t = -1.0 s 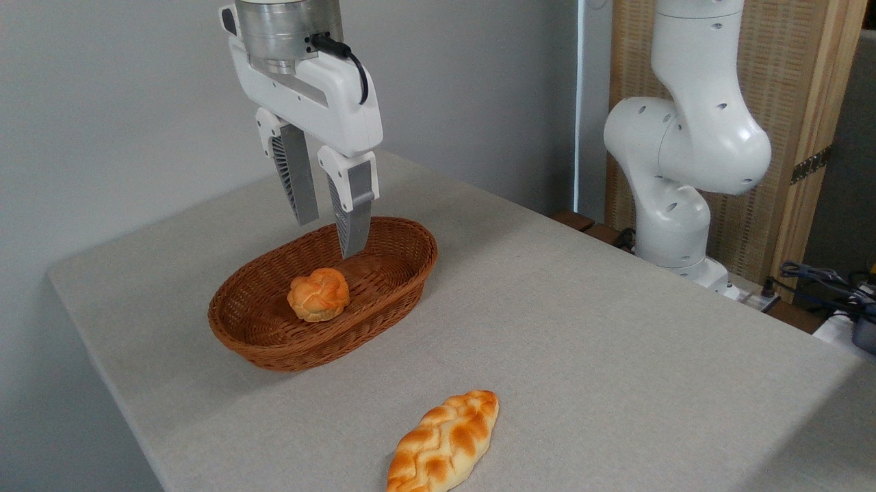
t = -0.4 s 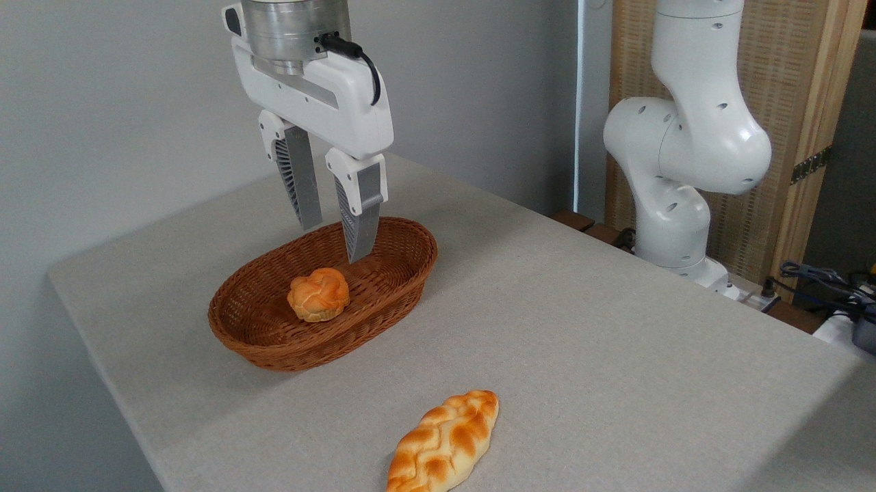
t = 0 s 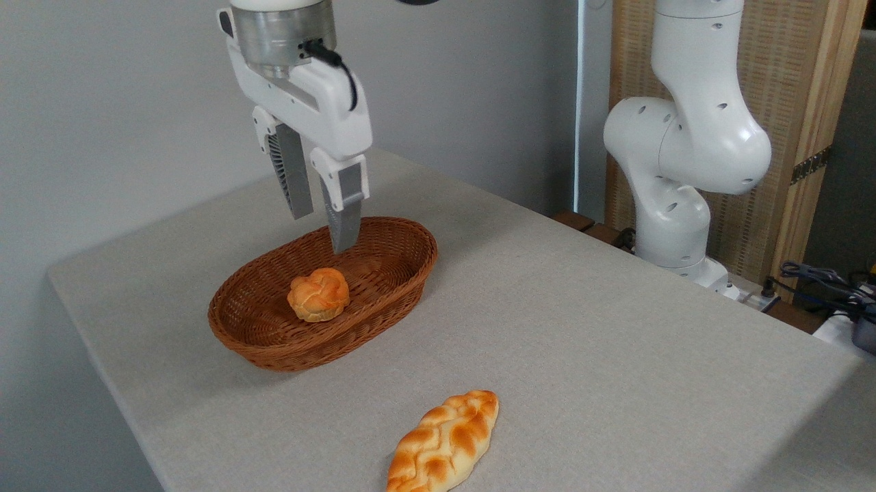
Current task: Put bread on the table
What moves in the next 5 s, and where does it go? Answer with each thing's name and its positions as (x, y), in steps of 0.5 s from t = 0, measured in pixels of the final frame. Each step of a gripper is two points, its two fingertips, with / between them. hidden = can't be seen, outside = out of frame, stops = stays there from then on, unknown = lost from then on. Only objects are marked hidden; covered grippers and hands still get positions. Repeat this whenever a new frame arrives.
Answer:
round knotted bread roll: (319, 295) (319, 295) (319, 295) (320, 297) (318, 297) (318, 284) (360, 274) (430, 296) (433, 320) (450, 359) (454, 368)
robot gripper: (301, 216)/(342, 250) (301, 250)/(326, 283) (311, 269)/(333, 301) (315, 280)/(333, 308) (317, 289)/(329, 310) (321, 278)/(330, 291) (361, 267)/(370, 280) (427, 291)/(435, 305) (433, 320)/(441, 333) (427, 317)/(445, 351) (361, 285)/(395, 321)

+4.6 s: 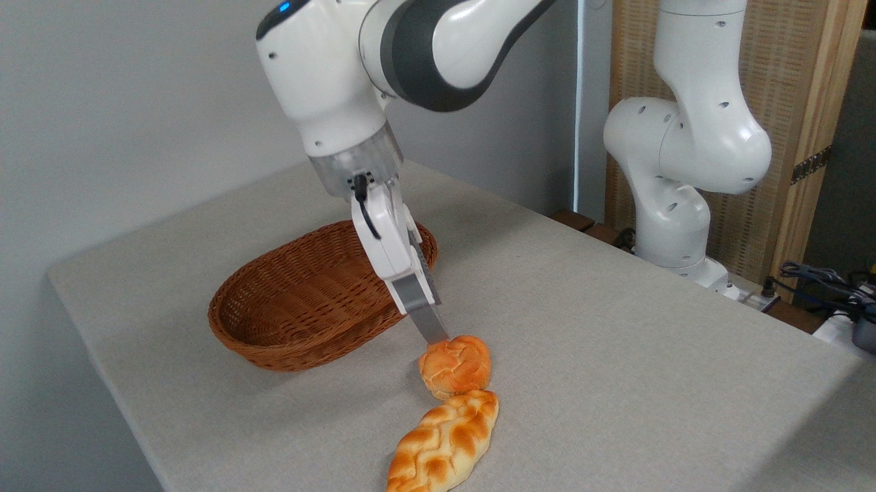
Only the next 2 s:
robot gripper: (426, 314)/(446, 354) (345, 278)/(382, 313) (283, 247)/(332, 278) (296, 238)/(345, 270) (309, 230)/(357, 261)

